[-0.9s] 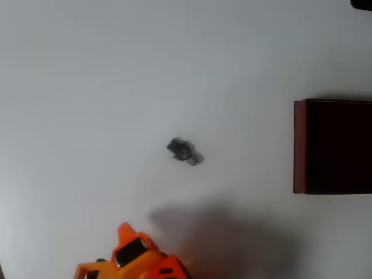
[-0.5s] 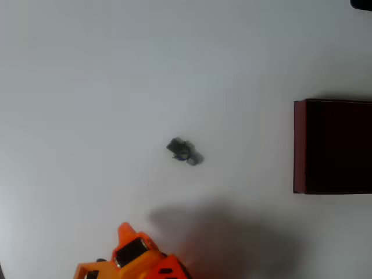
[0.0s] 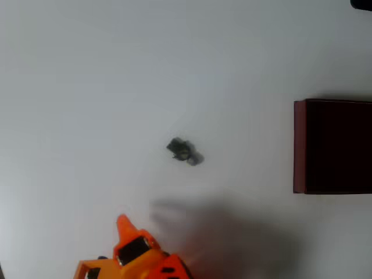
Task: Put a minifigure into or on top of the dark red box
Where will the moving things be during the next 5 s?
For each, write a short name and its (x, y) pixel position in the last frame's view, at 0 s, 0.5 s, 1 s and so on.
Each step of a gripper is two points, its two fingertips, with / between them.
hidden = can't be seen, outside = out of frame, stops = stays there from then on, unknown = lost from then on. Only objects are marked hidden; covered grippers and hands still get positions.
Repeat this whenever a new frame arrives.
dark minifigure: (181, 151) (181, 151) (181, 151) (181, 151) (181, 151) hidden hidden hidden hidden hidden (345, 149)
gripper: (130, 224)/(126, 218) (130, 201)/(130, 189) (166, 190)/(174, 175) (181, 174)/(194, 156) (183, 165)/(196, 148) (189, 166)/(202, 150) (186, 166)/(193, 158) (187, 167)/(190, 163) (285, 177)/(290, 174) (340, 161)/(349, 156) (314, 156)/(328, 145)

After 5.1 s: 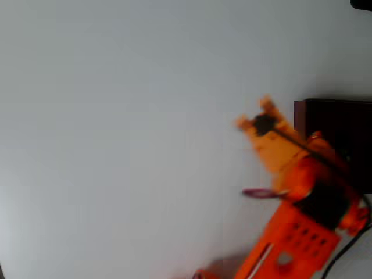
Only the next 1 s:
gripper: (292, 158)/(305, 145) (144, 191)/(144, 191) (147, 203)/(147, 203)

